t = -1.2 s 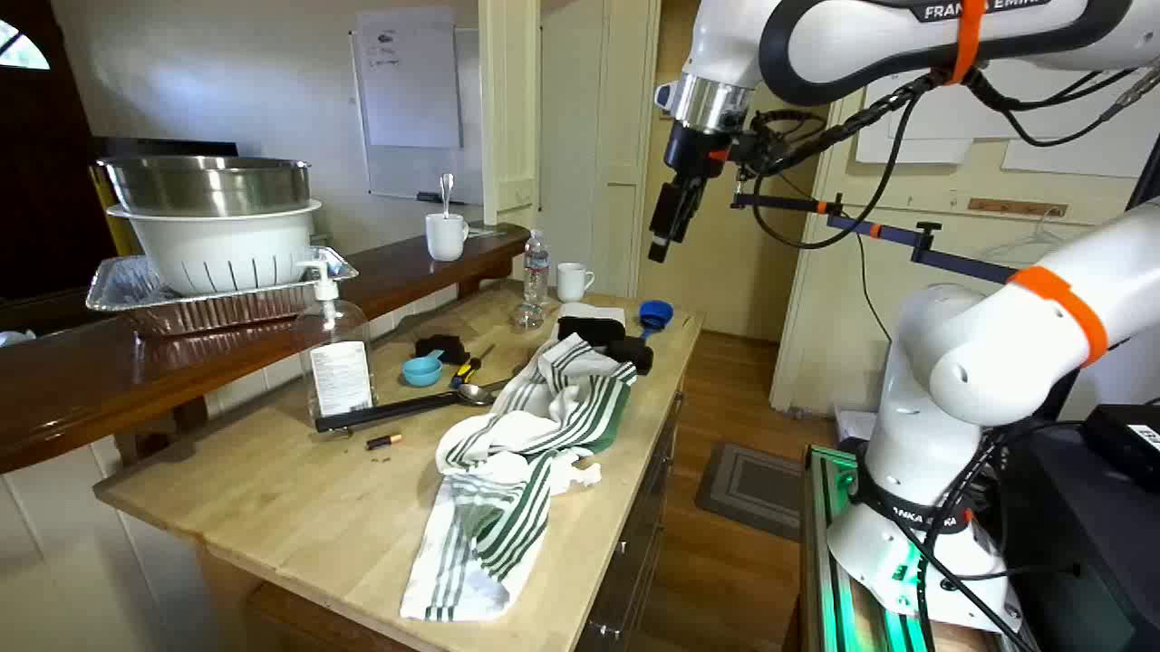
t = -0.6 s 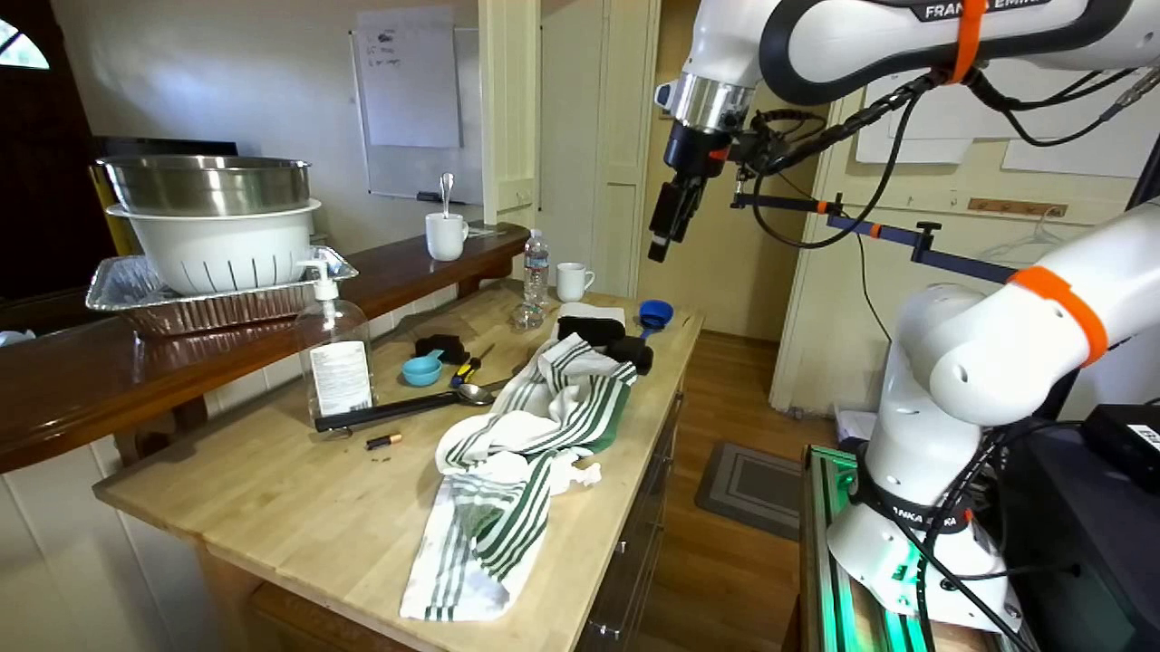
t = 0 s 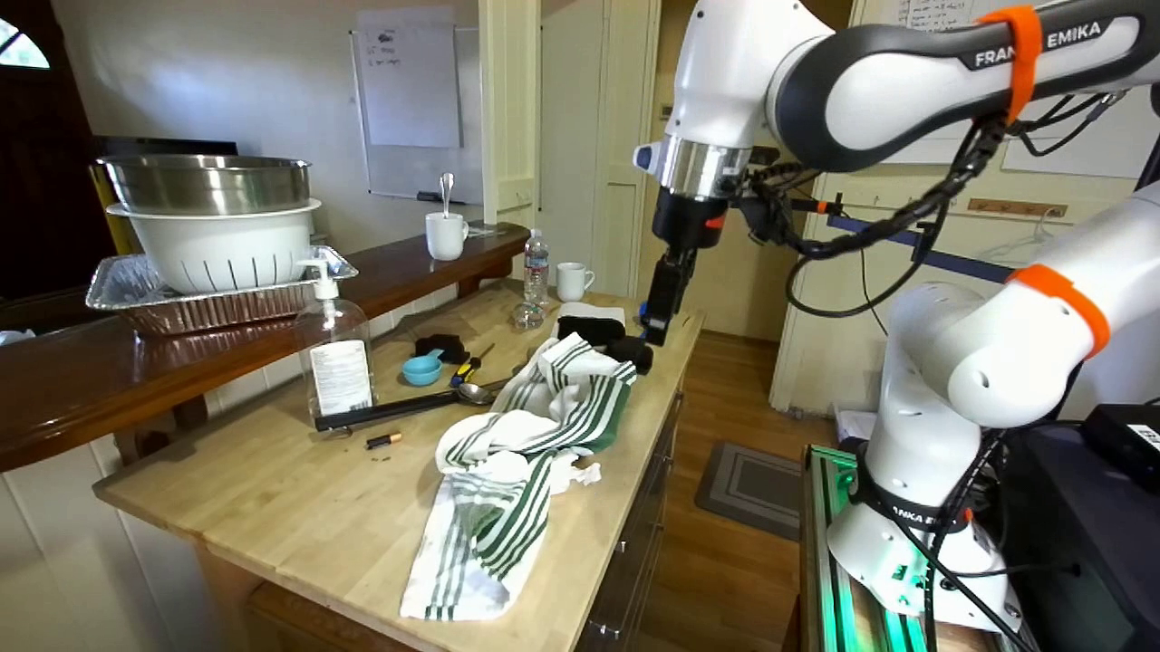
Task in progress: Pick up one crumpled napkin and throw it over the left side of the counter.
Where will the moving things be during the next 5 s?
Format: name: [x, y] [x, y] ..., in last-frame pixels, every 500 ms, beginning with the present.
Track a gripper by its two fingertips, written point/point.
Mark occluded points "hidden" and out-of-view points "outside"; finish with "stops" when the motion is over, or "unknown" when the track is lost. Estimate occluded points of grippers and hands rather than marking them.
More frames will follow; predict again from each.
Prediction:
crumpled white napkin: [571, 473] [571, 473] [571, 473] [571, 473] [571, 473] [571, 473] [564, 465] [569, 398] [576, 372] [566, 393] [427, 437]
gripper: [668, 311]/[654, 342] [654, 371]/[642, 407] [623, 378]/[608, 415] [596, 427]/[579, 469] [590, 478]/[579, 510] [577, 490]/[575, 496] [573, 486]/[572, 487] [595, 421]/[595, 422] [609, 393]/[609, 394] [598, 426]/[599, 427] [521, 419]/[521, 420]

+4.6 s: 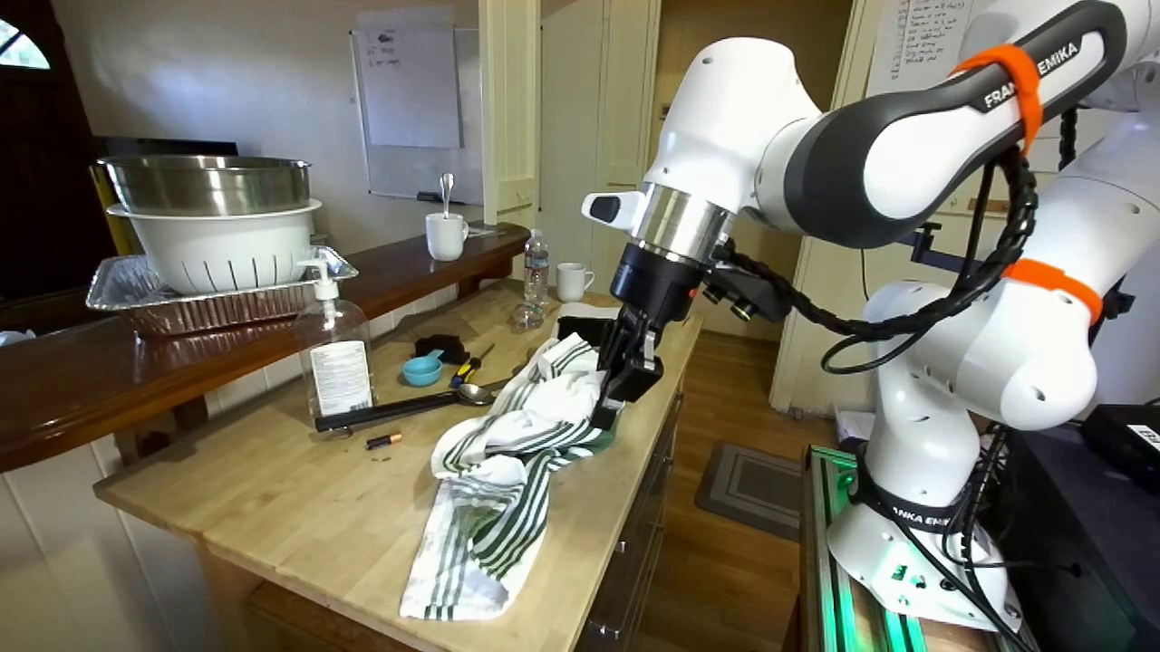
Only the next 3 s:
crumpled white napkin: [564, 398] [393, 447] [239, 506] [205, 613] [190, 625] hidden hidden
gripper: [598, 425]/[598, 426] [486, 421]/[487, 422] [307, 528]/[308, 530] [285, 614]/[287, 615] [252, 629]/[260, 633] [202, 595]/[262, 623] [206, 498]/[286, 541]

